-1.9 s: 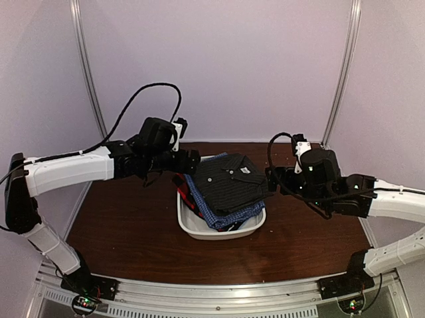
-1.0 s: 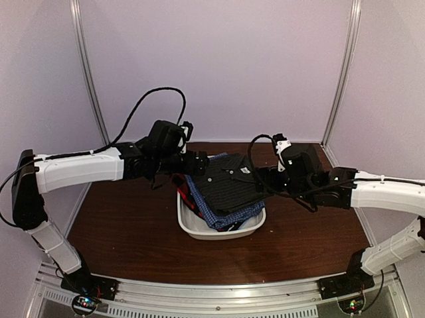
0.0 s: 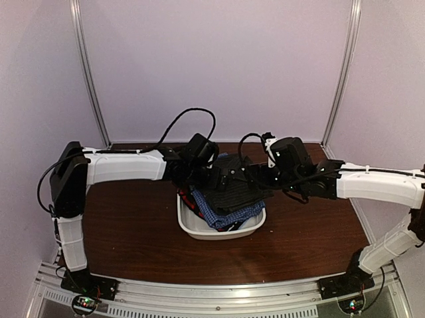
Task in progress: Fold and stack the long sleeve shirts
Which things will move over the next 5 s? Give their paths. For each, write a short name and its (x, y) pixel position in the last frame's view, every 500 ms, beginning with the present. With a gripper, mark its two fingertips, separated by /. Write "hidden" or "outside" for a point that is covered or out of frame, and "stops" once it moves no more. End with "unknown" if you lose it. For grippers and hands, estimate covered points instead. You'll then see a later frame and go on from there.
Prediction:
dark pinstriped shirt: (232, 184) (235, 184) (223, 171) (173, 144) (149, 145) (147, 153) (149, 154) (149, 158) (149, 163) (151, 167) (155, 170)
white plastic basket: (221, 199) (221, 199) (221, 199) (221, 199) (221, 199) (226, 199) (250, 202) (262, 203) (263, 203) (276, 212) (302, 227)
blue checked shirt: (224, 191) (224, 191) (224, 191) (224, 191) (224, 191) (227, 191) (252, 193) (264, 193) (265, 194) (278, 203) (305, 218)
red and black plaid shirt: (212, 197) (212, 197) (212, 197) (212, 197) (213, 197) (217, 198) (241, 201) (253, 203) (253, 203) (266, 212) (292, 229)
robot's left gripper: (205, 179)/(228, 182) (214, 180)/(216, 180) (203, 152)/(205, 152) (162, 120)/(164, 120) (138, 126)/(139, 125) (136, 133)/(138, 133) (139, 134)/(140, 134) (140, 138)/(141, 138) (139, 144)/(140, 144) (141, 147)/(142, 147) (146, 148)/(147, 148)
robot's right gripper: (245, 172)/(272, 168) (249, 172)/(276, 169) (252, 173)/(279, 170) (246, 177)/(265, 175) (228, 176)/(239, 175) (242, 188)/(253, 189) (290, 193)/(303, 198) (240, 155)/(257, 154) (209, 165)/(224, 158) (225, 175)/(240, 167) (251, 190)/(268, 181)

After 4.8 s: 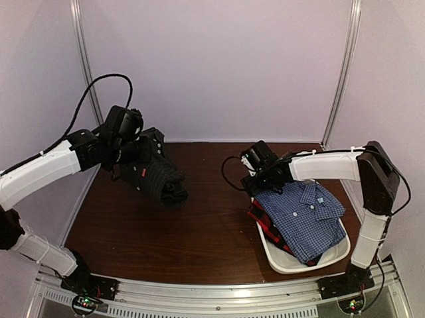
dark pinstriped shirt: (154, 170) (156, 171) (157, 173) (171, 182) (189, 192) (202, 199) (202, 199) (202, 200) (201, 202) (200, 203) (201, 198)
white plastic basket: (300, 227) (306, 227) (312, 227) (321, 226) (330, 224) (337, 223) stops
blue checked shirt: (303, 218) (310, 218) (317, 219) (325, 217) (332, 216) (337, 215) stops
red and black plaid shirt: (289, 229) (297, 230) (305, 230) (314, 228) (322, 225) (328, 223) stops
robot's left gripper: (144, 148)/(146, 148) (146, 148)/(147, 148) (146, 152)/(147, 152) (156, 154)/(157, 154) (189, 163)/(193, 163) (163, 154)/(188, 153) (152, 173)/(177, 172) (158, 194)/(179, 191) (171, 190)/(181, 189) (203, 167)/(213, 167) (166, 170)/(181, 167)
robot's right gripper: (247, 187)/(262, 179) (224, 200)/(242, 192) (236, 226)/(256, 220) (266, 210)/(287, 209) (269, 195)/(292, 195) (251, 193)/(272, 193) (231, 195)/(246, 195) (231, 198)/(241, 198) (236, 194)/(237, 194) (213, 180)/(214, 180) (194, 160)/(195, 160)

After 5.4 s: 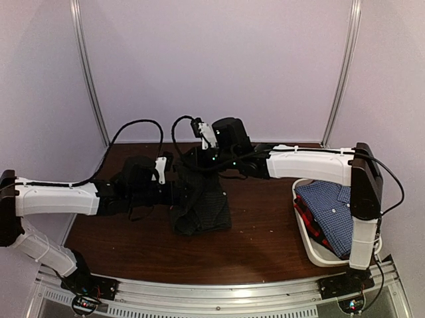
dark pinstriped shirt: (201, 195) (198, 198) (189, 203) (186, 206) (201, 206) (213, 197) (214, 191) stops
robot's left gripper: (175, 189)/(194, 189) (171, 189)/(174, 188) (145, 200)/(145, 200) (141, 206)/(141, 206) (157, 194)/(157, 194) (186, 153)/(189, 152) (175, 156)/(190, 153) (187, 201)/(203, 199) (182, 196)/(197, 193) (174, 211)/(190, 210) (185, 212)/(191, 211)
robot's right gripper: (183, 158)/(183, 158) (190, 165)/(202, 163) (215, 182)/(231, 178) (216, 193)/(222, 192) (240, 212)/(240, 212) (238, 223)/(247, 222) (241, 187)/(256, 186) (240, 204)/(252, 203) (224, 216)/(235, 218) (230, 203)/(245, 204) (233, 206)/(245, 206)

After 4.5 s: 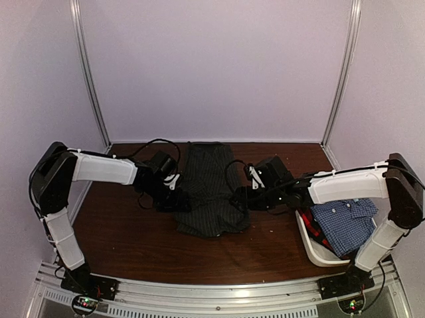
dark pinstriped shirt: (211, 191) (211, 191) (212, 192) (212, 201) (212, 207) (212, 207) (213, 210) (213, 213) (214, 215) stops
robot's left gripper: (175, 211)/(191, 210) (186, 212)/(192, 211) (192, 204)/(195, 204) (194, 231)/(196, 231) (180, 247)/(192, 251) (194, 222)/(203, 223) (196, 254)/(204, 256) (201, 265)/(210, 267) (193, 238)/(203, 237) (187, 260)/(197, 260) (183, 267)/(193, 268)
robot's right gripper: (230, 202)/(245, 203) (233, 206)/(245, 206) (237, 206)/(237, 206) (239, 220)/(239, 219) (245, 239)/(256, 234) (240, 226)/(249, 223) (243, 258)/(250, 254) (246, 250)/(256, 245) (243, 262)/(251, 257) (247, 268)/(257, 261) (229, 242)/(239, 237)

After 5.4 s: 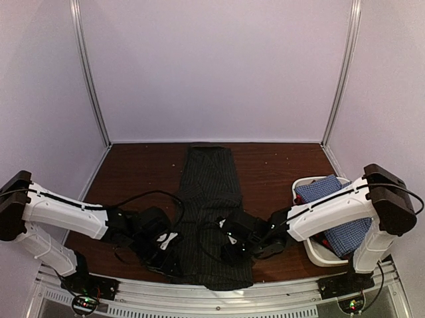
dark pinstriped shirt: (210, 221) (210, 221) (210, 221) (210, 221) (210, 220) (211, 213) (211, 205) (215, 202) (220, 201) (219, 204) (217, 208)
robot's left gripper: (172, 275)/(182, 276) (160, 210)/(174, 207) (165, 200)/(177, 195) (172, 199)/(181, 194) (179, 194)/(181, 193) (181, 186)/(182, 186) (150, 142)/(150, 141) (115, 113)/(116, 113) (104, 95)/(104, 95) (99, 95)/(99, 95) (110, 110)/(110, 109)
robot's right gripper: (222, 258)/(232, 252) (219, 216)/(236, 211) (229, 193)/(250, 188) (229, 198)/(247, 195) (226, 200)/(240, 200) (228, 192)/(229, 192) (258, 148)/(259, 148) (313, 114)/(313, 114) (334, 95)/(335, 95) (333, 100)/(334, 100) (327, 106)/(329, 107)

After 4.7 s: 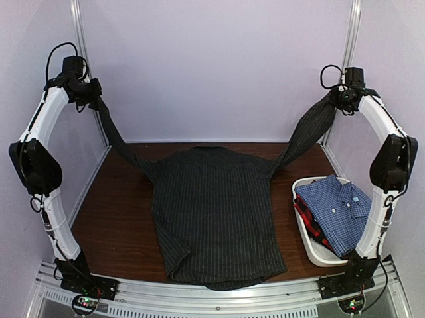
dark pinstriped shirt: (218, 205) (216, 210) (215, 212) stops
robot's left gripper: (98, 95)/(99, 95) (132, 138)/(133, 138) (146, 163)/(160, 161) (188, 206)/(203, 208) (200, 247)/(214, 249) (157, 257)/(171, 258) (139, 260)/(149, 260) (132, 253)/(142, 253) (154, 258)/(162, 258) (151, 256)/(160, 256) (133, 193)/(142, 189)
robot's right gripper: (332, 100)/(334, 101) (311, 122)/(315, 123) (287, 149)/(302, 150) (253, 191)/(268, 188) (241, 243)/(256, 236) (256, 252)/(272, 247) (266, 256)/(278, 251) (264, 259)/(271, 256) (264, 267)/(271, 264) (260, 261)/(270, 256) (252, 260)/(260, 256)

